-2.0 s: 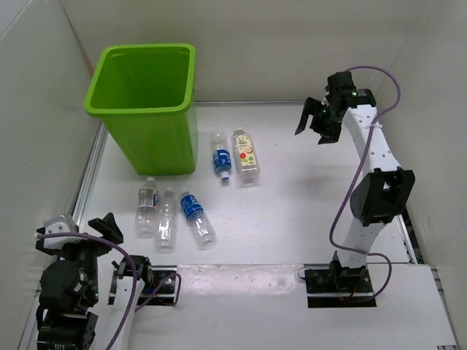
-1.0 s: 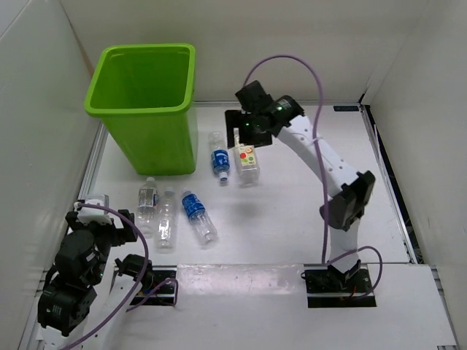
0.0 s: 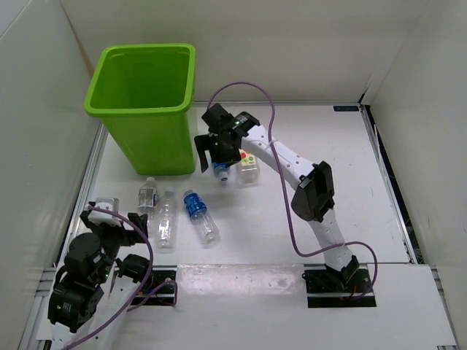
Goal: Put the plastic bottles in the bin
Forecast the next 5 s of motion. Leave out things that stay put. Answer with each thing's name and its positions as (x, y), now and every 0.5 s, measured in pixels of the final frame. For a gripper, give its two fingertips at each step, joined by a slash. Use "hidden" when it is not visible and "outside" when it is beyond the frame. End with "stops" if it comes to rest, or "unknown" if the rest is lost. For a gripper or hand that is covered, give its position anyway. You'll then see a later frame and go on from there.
blue-label plastic bottle: (201, 217) (199, 217) (201, 217) (203, 218) (200, 198) (180, 75) (181, 43) (166, 53) (140, 111) hidden hidden
robot's left gripper: (116, 212)/(145, 214) (124, 210)/(151, 208) (123, 211)/(151, 207) (122, 211)/(150, 207) (122, 211)/(149, 206) (119, 213)/(146, 205) (123, 212)/(150, 205) stops
robot's right gripper: (202, 172)/(224, 168) (193, 218)/(211, 205) (191, 225)/(208, 212) (198, 230)/(210, 221) (206, 216)/(217, 200) (170, 92)/(189, 77) (164, 56)/(182, 50) (150, 65)/(170, 56) (146, 73)/(170, 63) (199, 59)/(228, 56) (213, 114)/(236, 114)

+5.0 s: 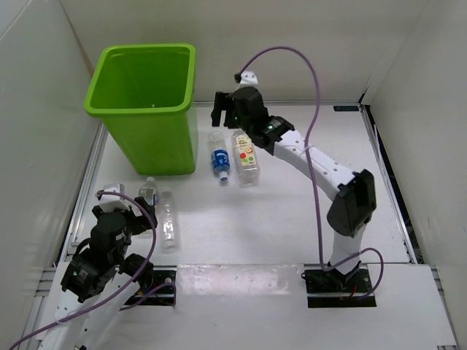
blue-label plastic bottle: (220, 155) (221, 155) (220, 155) (218, 157) (221, 156) (221, 157) (221, 159) (220, 146) (216, 112) (212, 118) (214, 120)
robot's right gripper: (213, 114)/(236, 114) (205, 158)/(226, 159) (208, 160)/(228, 162) (211, 163)/(230, 166) (214, 164)/(231, 167) (216, 165)/(228, 168) (217, 166)/(228, 169) (217, 171)/(227, 173) (219, 170)/(232, 173) (216, 161)/(229, 163) (210, 135)/(230, 125)

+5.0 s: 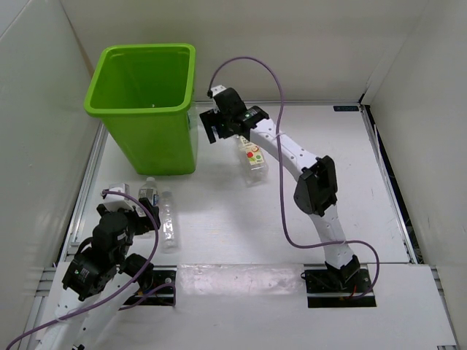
robot's left gripper: (130, 210)/(157, 207) (124, 213)/(151, 206) (123, 215)/(149, 206) (117, 215)/(144, 204) (118, 215)/(145, 205) (110, 218)/(137, 206) (110, 217)/(138, 206) (111, 217)/(139, 206) (113, 215)/(141, 207) stops
robot's right gripper: (210, 137)/(230, 129) (235, 97)/(252, 90) (239, 102)/(254, 100) (241, 94)/(255, 96) (242, 102)/(255, 104) (217, 100)/(232, 99) (217, 103)/(232, 102) (223, 109)/(237, 109) (221, 115)/(237, 114) (219, 119)/(235, 118) (221, 119)/(232, 118)

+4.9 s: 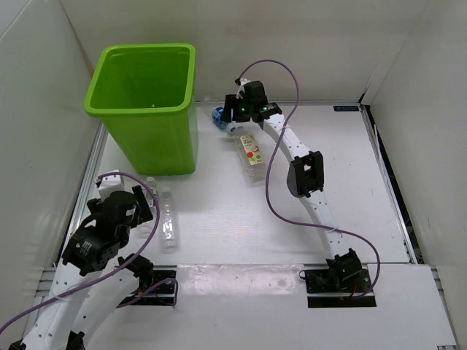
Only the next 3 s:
robot's right gripper: (221, 119)/(232, 118) (226, 118)/(232, 119) (225, 124)/(229, 124) (221, 125)/(233, 124) (225, 123)/(235, 123) (231, 121)/(246, 124) (265, 100)/(275, 111)

